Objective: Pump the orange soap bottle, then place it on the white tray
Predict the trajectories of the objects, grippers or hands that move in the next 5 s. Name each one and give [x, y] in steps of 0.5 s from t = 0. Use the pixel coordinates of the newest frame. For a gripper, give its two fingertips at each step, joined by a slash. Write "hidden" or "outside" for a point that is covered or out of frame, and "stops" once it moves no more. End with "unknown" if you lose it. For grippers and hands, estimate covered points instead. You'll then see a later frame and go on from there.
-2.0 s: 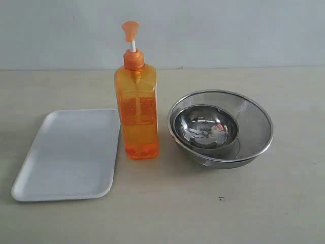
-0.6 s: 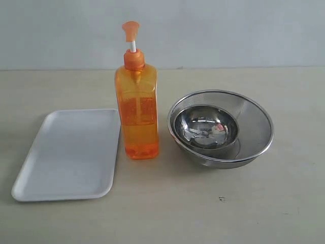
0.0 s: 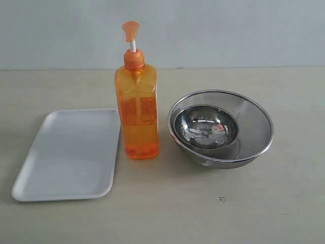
robot's left gripper: outside outside outside [33, 79]/[60, 71] [55, 102]/[82, 107] [64, 124]/[93, 135] [67, 119]/[95, 130] [69, 119]/[96, 130] [71, 116]/[94, 125] [47, 114]/[74, 123] [85, 108]/[105, 126]

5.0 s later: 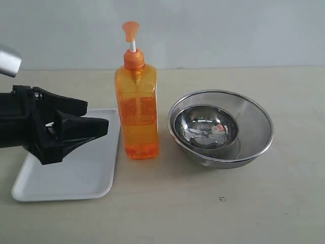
orange soap pump bottle: [137, 101] [137, 101] [137, 101] [137, 101] [137, 101] [137, 101] [132, 96] [132, 95] stops
robot's left gripper: [85, 108]/[105, 126] [63, 127]/[87, 140] [72, 102]/[103, 112] [89, 109]/[121, 121] [109, 124]/[137, 134] [109, 114]/[147, 127] [119, 107]/[161, 113] [117, 111]/[160, 124] [108, 100]/[153, 115] [100, 89]/[145, 103] [114, 86]/[157, 101]

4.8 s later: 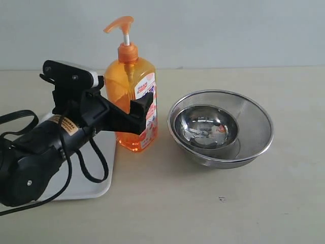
orange soap pump bottle: [132, 95] [137, 92] [140, 91] [140, 91] [140, 91] [140, 91] [140, 91] [144, 92] [151, 93] stops
robot's left gripper: [105, 82]/[150, 98] [116, 86]/[158, 103] [111, 81]/[154, 97] [109, 78]/[153, 95] [109, 76]/[153, 94] [109, 75]/[153, 94] [106, 73]/[150, 95] [120, 80]/[162, 103] [128, 86]/[167, 112] [127, 81]/[168, 104] [126, 74]/[168, 95]

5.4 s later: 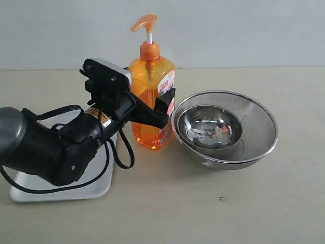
orange soap pump bottle: [151, 93] [151, 93] [151, 93] [151, 93] [143, 91] [135, 94] [134, 98] [135, 101] [135, 101] stops
robot's left gripper: [130, 73]/[171, 92] [132, 64]/[174, 82] [133, 70]/[174, 88] [137, 73]/[169, 86] [137, 73]/[166, 85] [116, 76]/[147, 83] [111, 84]/[144, 86] [118, 84]/[151, 87] [119, 84]/[151, 87] stops
robot's right gripper: outside outside outside outside outside outside outside outside outside [282, 3]/[283, 4] [141, 48]/[172, 36]

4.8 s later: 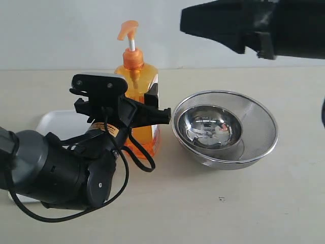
robot's left gripper: [121, 84]/[153, 87] [121, 84]/[153, 88] [121, 85]/[154, 88] [122, 85]/[154, 88] [122, 85]/[154, 88] [122, 85]/[154, 88] [122, 84]/[155, 89] [121, 81]/[153, 91] [122, 79]/[153, 92] [133, 78]/[163, 95] [134, 78]/[163, 96]
robot's right gripper: [183, 16]/[204, 23] [116, 63]/[150, 43] [116, 30]/[153, 22] [130, 35]/[167, 26] [147, 25]/[184, 13] [162, 28]/[198, 13] outside outside outside outside [204, 6]/[204, 6]

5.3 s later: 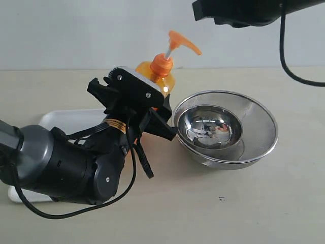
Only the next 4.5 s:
robot's right gripper: [218, 18]/[218, 18] [196, 26]/[196, 26] [187, 34]/[187, 34] [185, 33]/[185, 33] [183, 31]/[183, 31] [180, 34]/[180, 34] [176, 40]/[176, 40] [179, 45]/[179, 45] [180, 47]/[180, 47] [181, 48]/[181, 48]

